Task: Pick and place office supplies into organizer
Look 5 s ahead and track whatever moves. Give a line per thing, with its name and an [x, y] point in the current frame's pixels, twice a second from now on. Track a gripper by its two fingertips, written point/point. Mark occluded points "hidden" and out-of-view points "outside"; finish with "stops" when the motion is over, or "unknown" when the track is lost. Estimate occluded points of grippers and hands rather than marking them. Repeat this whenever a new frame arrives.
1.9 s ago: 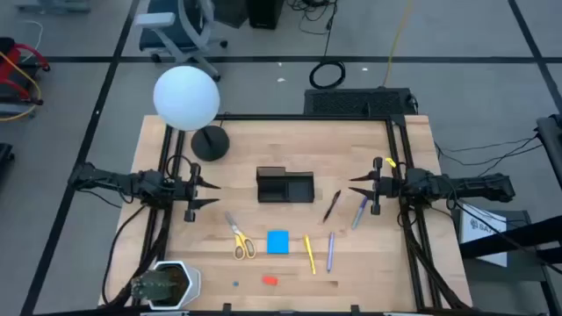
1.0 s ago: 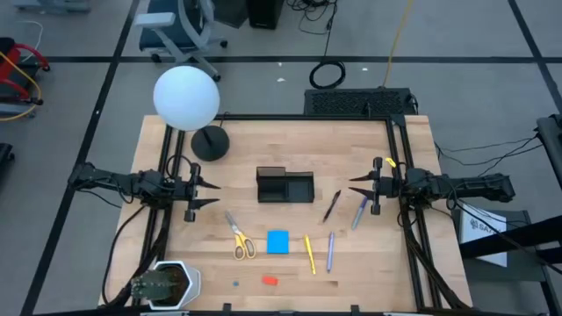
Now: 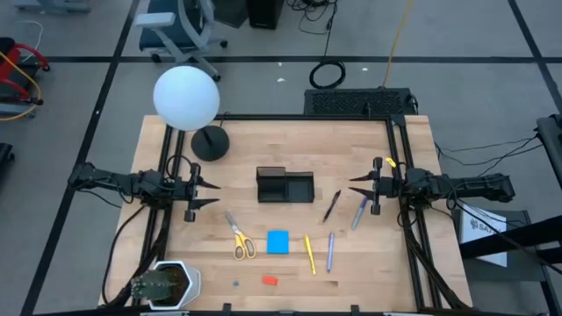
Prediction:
robot's left gripper: [221, 189]/[219, 200] [221, 189]/[219, 200] [221, 189]/[219, 200] [221, 189]/[219, 200] [221, 189]/[219, 200] [221, 189]/[219, 200] [221, 189]/[219, 200] [221, 189]/[219, 200] [221, 189]/[219, 200] [218, 183]/[217, 194] [208, 166]/[209, 178]
robot's right gripper: [348, 190]/[348, 184] [348, 190]/[348, 184] [348, 190]/[348, 184] [348, 190]/[348, 184] [348, 190]/[348, 184] [348, 190]/[348, 184] [348, 190]/[348, 184] [348, 190]/[348, 184] [348, 190]/[348, 184] [350, 185]/[350, 179] [368, 171]/[370, 164]

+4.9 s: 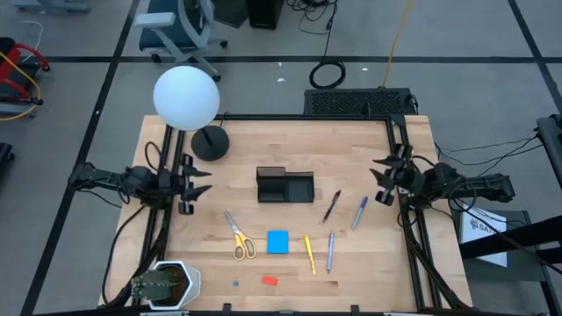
robot's left gripper: [211, 173]/[212, 184] [200, 159]/[202, 170] [202, 160]/[204, 171] stops
robot's right gripper: [366, 172]/[368, 165] [363, 169]/[365, 162] [347, 178]/[347, 171] [354, 187]/[353, 181] [360, 205]/[354, 196] [365, 213]/[357, 204] [363, 217]/[356, 209] [363, 220]/[356, 212] [362, 219]/[359, 216] [360, 219]/[359, 218] [346, 211]/[346, 209]

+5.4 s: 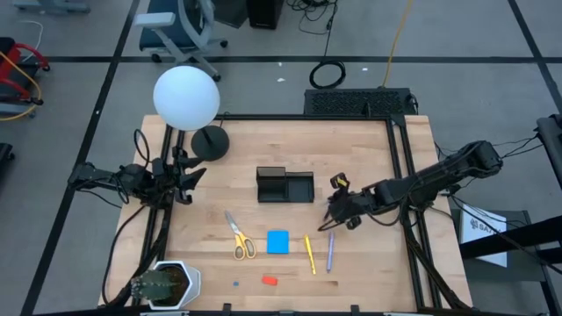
blue pen: hidden [311, 183] [306, 179] [301, 174] [299, 175] stops
robot's left gripper: [205, 159]/[206, 169] [211, 161]/[212, 171] [221, 164]/[223, 175] [253, 167]/[255, 178] [274, 166]/[276, 177] [279, 169]/[280, 181] [282, 171]/[283, 183] [291, 174]/[292, 185] [302, 175]/[302, 186] [302, 179]/[302, 182] [302, 181]/[302, 184]
robot's right gripper: [329, 200]/[328, 199] [307, 184]/[307, 182] [296, 173]/[296, 171] [296, 173]/[296, 171] [297, 177]/[297, 175] stops

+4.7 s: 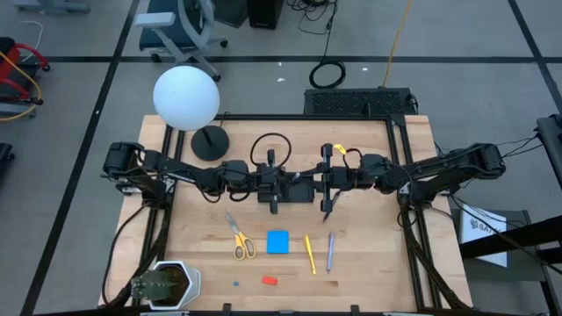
blue pen: [297, 176] [296, 176] [290, 173] [287, 171] [287, 173] [289, 175] [297, 174] [297, 178] [299, 182] [305, 184] [308, 181]
robot's left gripper: [302, 179]/[302, 182] [302, 181]/[302, 184] [295, 178]/[295, 181] [293, 179]/[293, 181] [292, 183]/[292, 185] [292, 185]/[292, 187] [299, 188]/[299, 191] [299, 190]/[299, 192] [306, 197]/[306, 199] [310, 202]/[310, 204] [310, 198]/[310, 203]
robot's right gripper: [295, 178]/[295, 175] [295, 177]/[296, 169] [307, 172]/[310, 164] [310, 181]/[311, 176] [308, 178]/[307, 177] [304, 184]/[302, 185] [302, 186]/[301, 188] [300, 188]/[299, 189] [301, 188]/[299, 189] [300, 189]/[299, 190] [302, 185]/[302, 185]

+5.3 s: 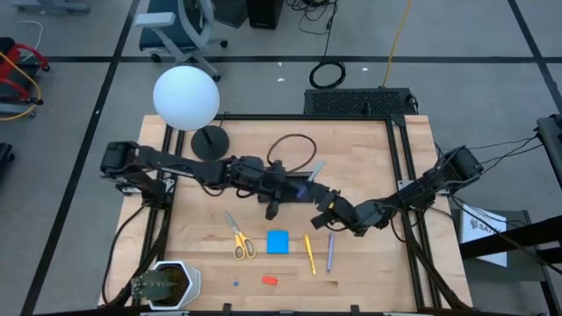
blue pen: [310, 179] [308, 177] [300, 179] [293, 168] [287, 161] [285, 165] [283, 168] [282, 173] [281, 177] stops
robot's left gripper: [300, 192]/[300, 197] [276, 178]/[278, 183] [262, 160]/[264, 165] [253, 156]/[255, 161] stops
robot's right gripper: [304, 182]/[304, 182] [301, 176]/[301, 175] [293, 179]/[293, 176] [290, 165]/[290, 163] [284, 160]/[283, 158] [280, 162]/[280, 160] [279, 164]/[279, 158] [279, 162]/[279, 156] [285, 161]/[285, 155] [309, 171]/[308, 164] [317, 182]/[316, 176]

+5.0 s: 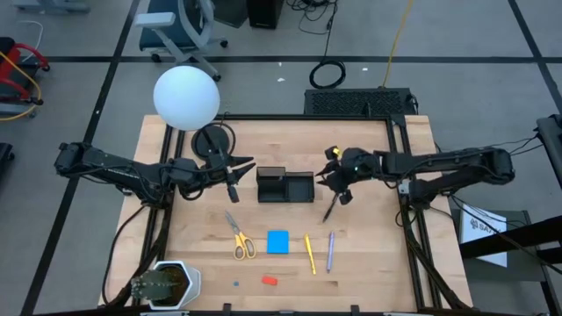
black pen: [332, 206] [332, 206] [332, 206] hidden hidden hidden hidden [306, 187] [289, 174] stops
robot's left gripper: [254, 158]/[256, 163] [254, 158]/[256, 163] [254, 158]/[256, 163] [254, 158]/[256, 163] [254, 158]/[256, 163] [254, 158]/[256, 163] [254, 158]/[256, 163] [257, 169]/[258, 175] [268, 178]/[268, 184] [270, 178]/[271, 184] [270, 173]/[271, 179]
robot's right gripper: [317, 182]/[316, 176] [330, 195]/[328, 190] [333, 201]/[330, 196] [335, 211]/[331, 207] [335, 214]/[332, 212] [331, 211]/[330, 210] [321, 206]/[321, 205] [297, 189]/[296, 188] [289, 176]/[289, 175] stops

